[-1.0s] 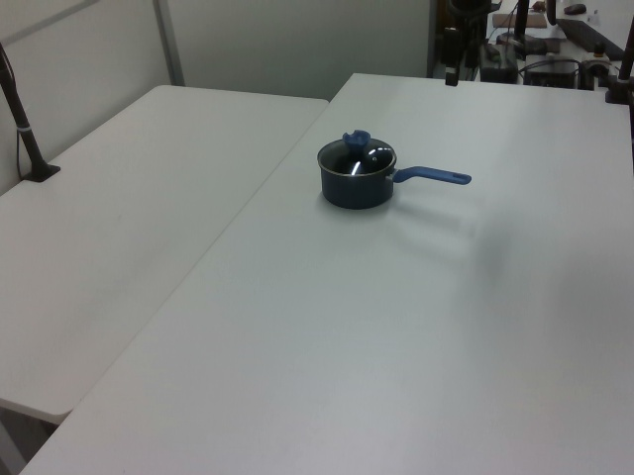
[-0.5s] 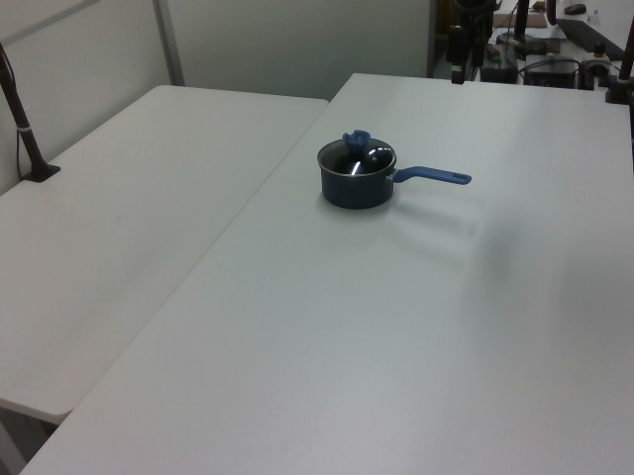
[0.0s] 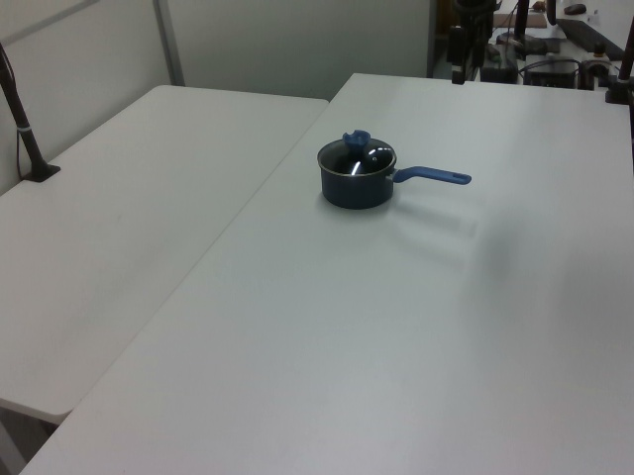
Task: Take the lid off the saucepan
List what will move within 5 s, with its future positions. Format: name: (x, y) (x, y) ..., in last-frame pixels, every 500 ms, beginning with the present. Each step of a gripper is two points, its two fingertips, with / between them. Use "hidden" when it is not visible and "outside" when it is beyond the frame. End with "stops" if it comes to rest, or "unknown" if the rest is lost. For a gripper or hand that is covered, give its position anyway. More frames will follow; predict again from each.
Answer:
glass lid with blue knob: (357, 155) (357, 155) (357, 155) (357, 155) (357, 155) (357, 155) (358, 153) (355, 138) (349, 136) (360, 201) (376, 256)
gripper: (478, 66)/(459, 83) (479, 66)/(461, 83) (428, 83)/(396, 92) (390, 111)/(354, 114) (380, 131)/(344, 134) (374, 143)/(338, 148) (366, 145)/(343, 148) (362, 132)/(339, 134) (356, 118)/(332, 119) (363, 184)/(338, 189) (384, 255)/(359, 262)

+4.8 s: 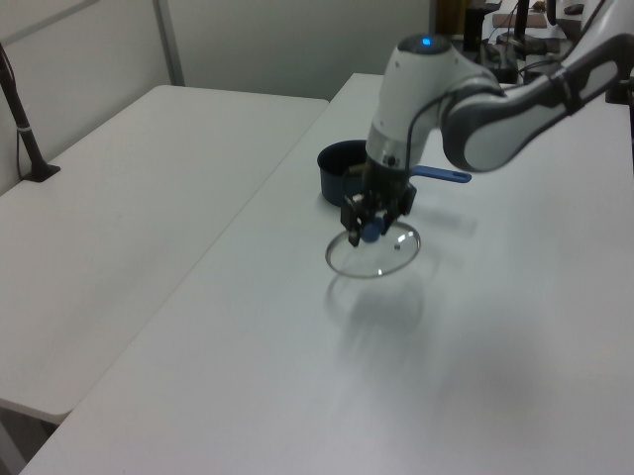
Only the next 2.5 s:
glass lid with blue knob: (373, 247) (380, 273) (381, 282) (382, 288) stops
gripper: (378, 236)/(353, 244) (387, 263)/(362, 269) (391, 268)/(366, 274) (397, 270)/(367, 278) (406, 239)/(368, 252) (433, 154)/(405, 171)

